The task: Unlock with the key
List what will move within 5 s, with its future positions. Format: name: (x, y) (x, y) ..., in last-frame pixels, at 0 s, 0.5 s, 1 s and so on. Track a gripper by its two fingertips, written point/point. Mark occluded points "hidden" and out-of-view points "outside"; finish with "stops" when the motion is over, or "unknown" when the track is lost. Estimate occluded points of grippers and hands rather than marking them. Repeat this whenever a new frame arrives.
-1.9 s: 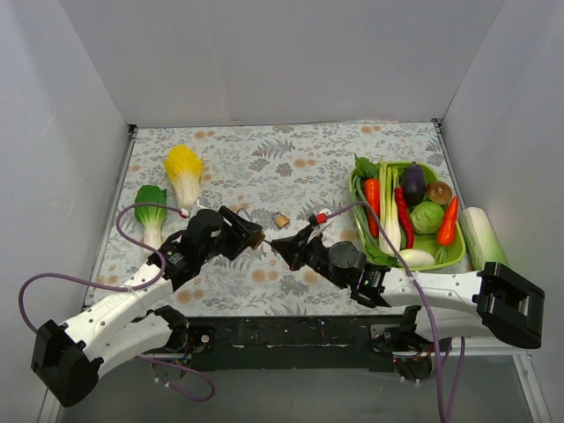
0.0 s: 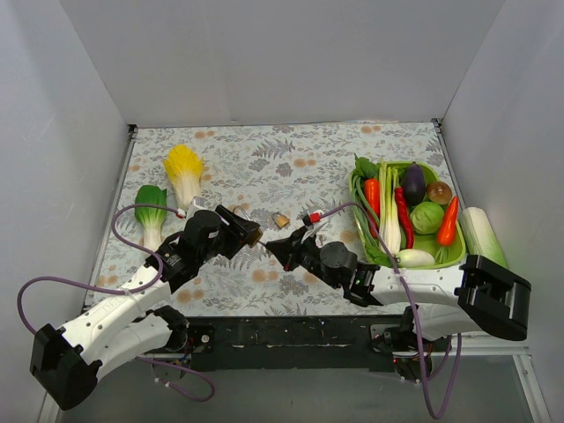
large brass padlock: (248, 227) (246, 226) (243, 222) (241, 219) hidden hidden hidden (247, 246) stops
silver keys on a ring: (266, 248) (263, 245) (259, 244) (258, 245) (274, 254) (286, 263) hidden hidden hidden hidden hidden
robot's left gripper: (248, 238)/(257, 225) (246, 235)/(255, 222) (242, 231)/(251, 218) (242, 230)/(251, 216) (224, 229)/(234, 215) (227, 245)/(239, 231) (230, 264)/(248, 246) (245, 231)/(266, 208) (272, 244)/(287, 227) (277, 245)/(283, 238) (278, 241)/(279, 240)
robot's right gripper: (267, 243)/(267, 243) (265, 239)/(265, 239) (260, 241)/(260, 241) (259, 241)/(259, 241) (276, 257)/(276, 257) (290, 260)/(290, 260) (296, 258)/(296, 258) (292, 250)/(292, 250) (285, 247)/(285, 247) (277, 243)/(277, 243) (275, 246)/(275, 246)

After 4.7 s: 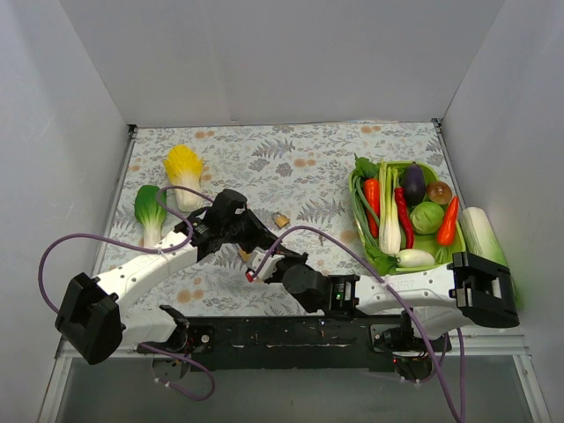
large brass padlock: (247, 246) (247, 246) (247, 246) (247, 246) (247, 246) (247, 246) (247, 246) (247, 246) (247, 247) (248, 248) (256, 236)
silver keys on a ring: hidden (270, 241) (269, 241) (275, 244) (276, 248) (277, 252) (297, 252) (309, 251) (317, 251) (319, 252) (305, 266)
robot's left gripper: (279, 243)/(281, 240) (277, 240)/(278, 239) (264, 225)/(265, 225) (279, 230)/(280, 230) (282, 234)/(283, 234) (277, 232)/(285, 241) (236, 242)/(257, 223) (227, 258)/(247, 243) (236, 256)/(259, 244) (240, 255)/(257, 247) (251, 248)/(265, 238)
robot's right gripper: (276, 244)/(276, 244) (274, 245)/(274, 245) (285, 237)/(302, 220) (274, 255)/(277, 241) (272, 251)/(272, 247) (274, 246)/(274, 246) (297, 253)/(297, 253) (313, 247)/(313, 247) (317, 251)/(317, 251) (319, 252)/(319, 252) (308, 263)/(308, 263)

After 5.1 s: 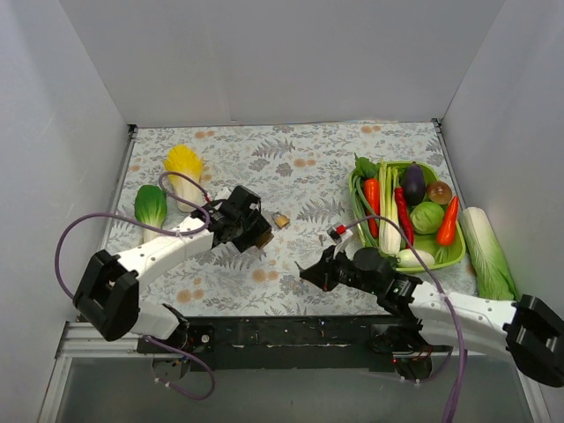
large brass padlock: (259, 232) (256, 233) (255, 230) (254, 231) (253, 230) (252, 229) (250, 225) (248, 224) (246, 224) (245, 222) (248, 216)
silver keys on a ring: (300, 271) (272, 260) (268, 255) (269, 254) (268, 253) (267, 252) (264, 245) (263, 244) (261, 243) stops
robot's left gripper: (254, 241)/(268, 229) (253, 241)/(265, 229) (253, 237)/(265, 225) (251, 239)/(263, 227) (251, 239)/(262, 227) (251, 238)/(262, 226) (248, 234)/(260, 222) stops
robot's right gripper: (301, 273)/(301, 273) (273, 262)/(273, 262) (268, 255)/(268, 255) (269, 254)/(269, 254) (268, 254)/(268, 254) (268, 252)/(268, 252) (266, 245)/(266, 245) (265, 246)/(265, 246) (262, 244)/(262, 244) (261, 241)/(261, 241) (258, 238)/(258, 238)

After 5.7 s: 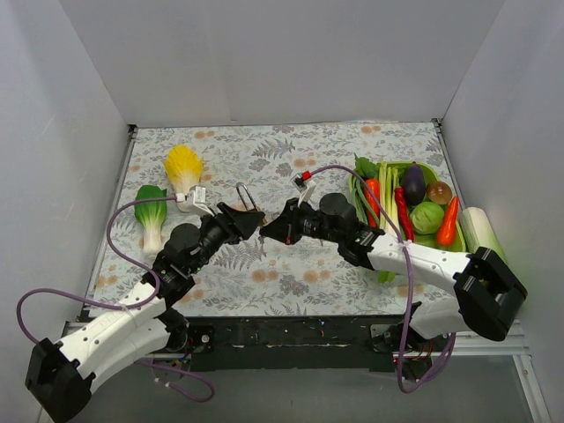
large brass padlock: (251, 208) (252, 199) (254, 210) (261, 224) (279, 240) (281, 251) (279, 248) (276, 246) (273, 237) (267, 234) (254, 228)
silver keys on a ring: (262, 236) (264, 232) (266, 233) (266, 253) (274, 275) (274, 284) (271, 281) (268, 278) (264, 263) (258, 262) (253, 262)
robot's left gripper: (254, 216)/(264, 214) (256, 211)/(266, 210) (254, 223)/(266, 218) (257, 233)/(271, 231) (277, 253)/(284, 261) (280, 262)/(283, 272) (280, 262)/(283, 272) (269, 252)/(278, 260) (257, 239)/(272, 245) (248, 236)/(264, 241) (238, 235)/(255, 236)
robot's right gripper: (260, 230)/(260, 230) (263, 226)/(263, 226) (268, 224)/(272, 222) (280, 223)/(292, 213) (292, 221)/(294, 202) (293, 237)/(286, 217) (286, 235)/(284, 228) (283, 226)/(283, 225) (278, 216)/(278, 215) (271, 213)/(272, 212) (274, 219)/(287, 209)

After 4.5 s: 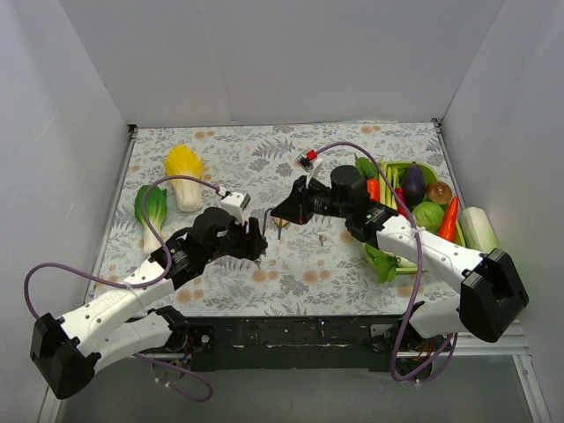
large brass padlock: (267, 234) (253, 227) (252, 233) (245, 232) (241, 227) (243, 215) (241, 213) stops
silver keys on a ring: (258, 262) (253, 262) (250, 260) (241, 255) (237, 251) (240, 239) (239, 236) stops
robot's left gripper: (248, 236)/(264, 241) (238, 235)/(255, 236) (241, 246)/(258, 245) (233, 241)/(249, 240) (229, 235)/(245, 234) (230, 221)/(246, 220) (222, 216)/(245, 214) (214, 171)/(245, 166) (218, 159)/(248, 157) (222, 157)/(252, 155) (225, 158)/(255, 157)
robot's right gripper: (271, 213)/(272, 212) (275, 218)/(288, 209) (286, 214)/(300, 204) (290, 218)/(304, 209) (295, 220)/(310, 211) (299, 220)/(314, 211) (303, 228)/(318, 220) (311, 231)/(323, 225) (317, 234)/(328, 230) (321, 234)/(328, 232) (320, 238)/(325, 237)

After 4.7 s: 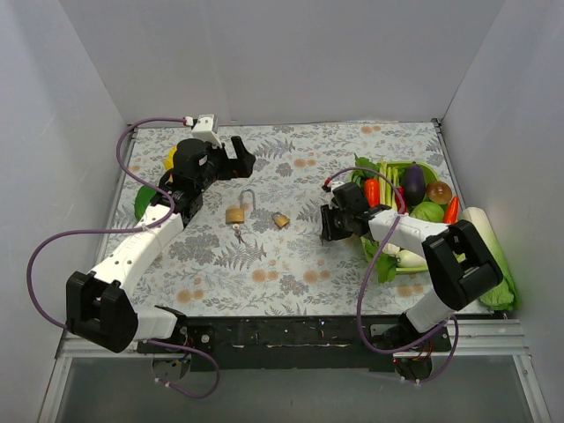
small silver key: (321, 239) (321, 239) (321, 239) (320, 224) (315, 197) (308, 194) (307, 198) (305, 213) (302, 228) (300, 245) (299, 262)
robot's left gripper: (224, 157)/(254, 156) (226, 158)/(255, 158) (229, 159)/(258, 160) (269, 171)/(292, 181) (293, 189)/(308, 197) (305, 200)/(314, 204) (310, 201)/(311, 202) (310, 207)/(310, 208) (305, 223)/(306, 223) (295, 247)/(295, 248) (296, 274)/(296, 274)
robot's right gripper: (322, 237)/(328, 235) (319, 237)/(323, 236) (321, 237)/(321, 237) (319, 222)/(319, 222) (316, 194)/(316, 194) (309, 193)/(309, 193) (308, 195)/(308, 195) (310, 199)/(310, 199) (311, 212)/(314, 209) (303, 235)/(310, 221) (297, 254)/(297, 240)

